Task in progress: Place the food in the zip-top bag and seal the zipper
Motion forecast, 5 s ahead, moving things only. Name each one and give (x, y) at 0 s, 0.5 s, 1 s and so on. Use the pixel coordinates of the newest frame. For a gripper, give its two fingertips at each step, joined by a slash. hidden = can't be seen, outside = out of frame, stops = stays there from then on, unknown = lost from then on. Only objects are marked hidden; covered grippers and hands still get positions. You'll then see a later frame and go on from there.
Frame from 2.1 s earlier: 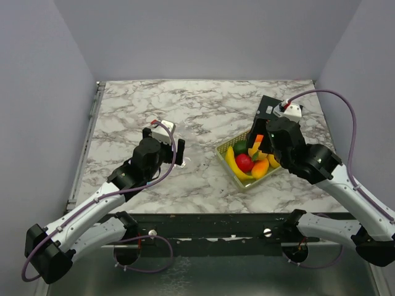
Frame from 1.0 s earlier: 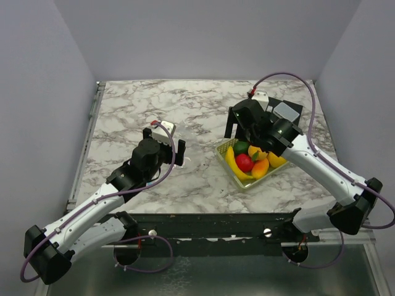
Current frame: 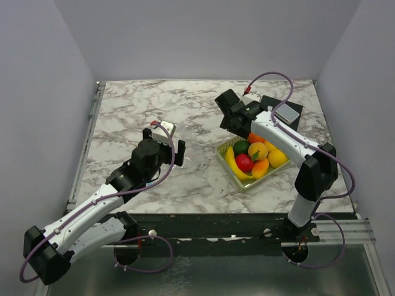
pale green perforated basket: (253, 157) (253, 157) (253, 157) (256, 156) (261, 154) (261, 153) (256, 146) stops
yellow peach with green leaf: (258, 151) (258, 151) (258, 151) (260, 149) (263, 147) (261, 147) (254, 141) (253, 141) (253, 141) (253, 141) hidden
round orange: (257, 138) (257, 138) (257, 138) (257, 137) (257, 135) hidden hidden hidden hidden (236, 136) hidden
yellow banana: (236, 167) (236, 167) (236, 167) (241, 168) (253, 170) (259, 174) (259, 167) stops
red apple: (244, 162) (244, 162) (244, 162) (248, 162) (257, 162) (260, 164) (258, 158) stops
dark green avocado: (241, 148) (241, 148) (241, 148) (243, 148) (245, 151) (244, 156) (242, 154) stops
orange-yellow mango: (260, 168) (260, 168) (260, 168) (264, 165) (273, 161) (273, 159) (267, 150) (265, 150) (265, 150) (265, 150) hidden
yellow lemon: (276, 158) (276, 158) (276, 158) (278, 154) (280, 146) hidden hidden hidden hidden hidden hidden
robot's left gripper: (162, 139)/(184, 147) (163, 139)/(185, 148) (163, 139)/(185, 148) (164, 139)/(186, 148) (164, 140)/(186, 149) (164, 140)/(186, 149) (159, 140)/(182, 147) (155, 144)/(178, 149) (150, 144)/(174, 148) (142, 148)/(167, 147) (129, 154)/(149, 146)
robot's right gripper: (228, 127)/(241, 133) (235, 130)/(244, 135) (238, 133)/(245, 136) (240, 136)/(241, 137) (241, 141)/(241, 141) (238, 148)/(238, 148) (232, 146)/(232, 146) (229, 147)/(232, 147) (220, 136)/(234, 134) (201, 136)/(218, 132) (200, 145)/(216, 140)

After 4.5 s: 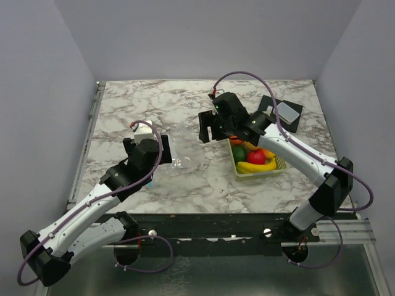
clear zip-top bag with blue zipper: (173, 155) (173, 155) (173, 155) (173, 155) (174, 154) (176, 149) (176, 145) (175, 142) (175, 141) (175, 140) (170, 137)
robot's left gripper: (141, 149)/(165, 147) (128, 156)/(147, 148) (134, 165)/(148, 155) (142, 164)/(153, 154) (147, 163)/(153, 157) (151, 156)/(151, 156) (152, 149)/(152, 149) (153, 143)/(153, 143) (156, 142)/(156, 142) (158, 140)/(158, 140) (159, 140)/(159, 140)
robot's right gripper: (200, 137)/(217, 133) (201, 146)/(217, 141) (204, 150)/(220, 145) (204, 154)/(220, 149) (201, 156)/(217, 150) (195, 160)/(210, 154) (178, 165)/(193, 156) (165, 163)/(181, 154) (157, 157)/(173, 149) (159, 153)/(172, 147) (167, 148)/(168, 148)

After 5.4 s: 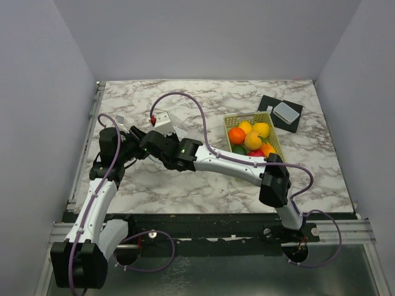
clear zip-top bag with blue zipper: (170, 136) (174, 132) (177, 128) (172, 129) (170, 131) (170, 133) (169, 131) (169, 129) (169, 131) (171, 133) (174, 129)
robot's left gripper: (158, 143)/(162, 139) (156, 143)/(163, 136) (156, 146)/(163, 140) (156, 148)/(164, 140) (159, 147)/(163, 143) (161, 146)/(161, 146) (164, 141)/(164, 141) (161, 135)/(161, 135) (162, 138)/(162, 138) (162, 138)/(162, 138) (157, 131)/(157, 131)
robot's right gripper: (170, 146)/(170, 146) (179, 142)/(179, 142) (183, 134)/(183, 134) (179, 133)/(179, 133) (177, 133)/(177, 133) (178, 137)/(178, 136) (170, 134)/(181, 132) (172, 130)/(183, 127) (173, 130)/(183, 126) (181, 131)/(181, 131) (199, 130)/(199, 130)

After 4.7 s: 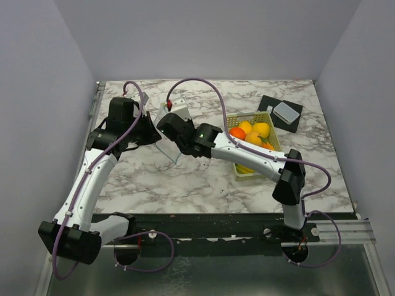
clear zip-top bag with blue zipper: (172, 133) (174, 127) (176, 126) (175, 130) (174, 135) (173, 138) stops
robot's left gripper: (161, 137)/(161, 137) (154, 130)/(154, 130) (155, 126)/(155, 126) (154, 130)/(154, 130) (158, 133)/(158, 133) (162, 132)/(162, 132) stops
robot's right gripper: (185, 133)/(185, 133) (205, 129)/(205, 129) (202, 136)/(202, 136) (198, 141)/(199, 141) (192, 136)/(204, 137) (208, 127)/(227, 128) (236, 132)/(259, 135) (249, 136)/(271, 140) (250, 133)/(270, 139) (246, 135)/(266, 141) (249, 142)/(262, 145)

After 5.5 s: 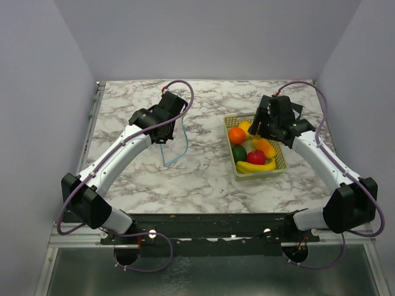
yellow peach with green leaf: (257, 130) (231, 133) (205, 135) (182, 137) (177, 140) (172, 143) stops
robot's right gripper: (252, 131)/(266, 135) (226, 133)/(240, 131) (197, 141)/(208, 135) (178, 144)/(190, 138) (172, 148)/(187, 140) (172, 145)/(190, 136) (194, 135)/(215, 128) (221, 142)/(244, 138) (236, 139)/(259, 139) (232, 133)/(253, 137) (232, 128)/(251, 133)

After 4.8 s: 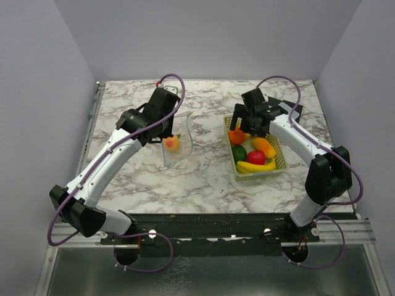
yellow peach with green leaf: (172, 144) (173, 144) (173, 145) (173, 146) (173, 146) (173, 146) (172, 146) (173, 145) (172, 145) (167, 149) (164, 150)
round orange: (236, 136) (236, 136) (236, 137) (238, 133) (234, 123) (210, 122) (189, 134) (180, 138) (179, 134) (170, 152) (170, 156)
robot's right gripper: (233, 129)/(253, 134) (230, 130)/(248, 135) (232, 132)/(245, 137) (235, 128)/(248, 133) (235, 118)/(248, 122) (205, 119)/(218, 116) (184, 133)/(196, 127) (174, 143)/(187, 136) (173, 132)/(188, 127) (173, 127)/(196, 122) (176, 135)/(198, 130)

